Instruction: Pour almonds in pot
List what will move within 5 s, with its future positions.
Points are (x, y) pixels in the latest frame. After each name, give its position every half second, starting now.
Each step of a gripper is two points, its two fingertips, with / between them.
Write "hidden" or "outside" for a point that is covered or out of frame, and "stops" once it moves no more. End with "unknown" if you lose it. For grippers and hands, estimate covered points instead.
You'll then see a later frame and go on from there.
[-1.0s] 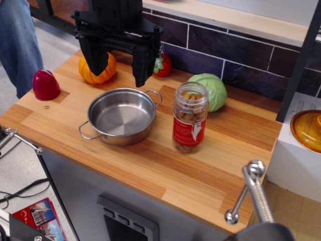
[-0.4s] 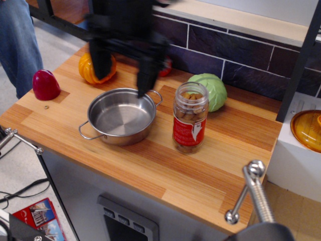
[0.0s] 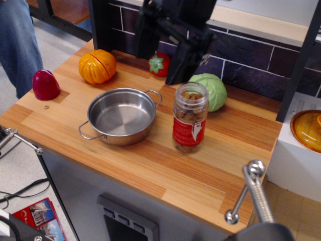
clear almond jar with red label: (190, 119) (190, 119) (190, 119) (190, 119) (190, 119) (177, 127) (156, 131) (158, 109) (161, 82) (188, 66) (185, 67)
black two-finger gripper: (142, 58)/(170, 83) (199, 53)/(216, 83) (227, 75)/(240, 106) (219, 92)/(227, 123) (203, 100)/(209, 130) (175, 112)/(176, 139) (146, 119)/(144, 144) (144, 99)/(142, 123) (154, 79)/(148, 97) (188, 65)/(183, 84) (189, 67)/(185, 86)

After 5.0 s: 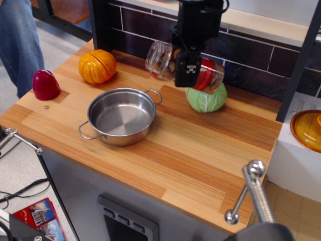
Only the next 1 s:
clear almond jar with red label: (185, 67) (174, 64) (173, 65)
black two-finger gripper: (189, 67)/(185, 86) (180, 64)/(178, 83) (179, 68)/(178, 86)

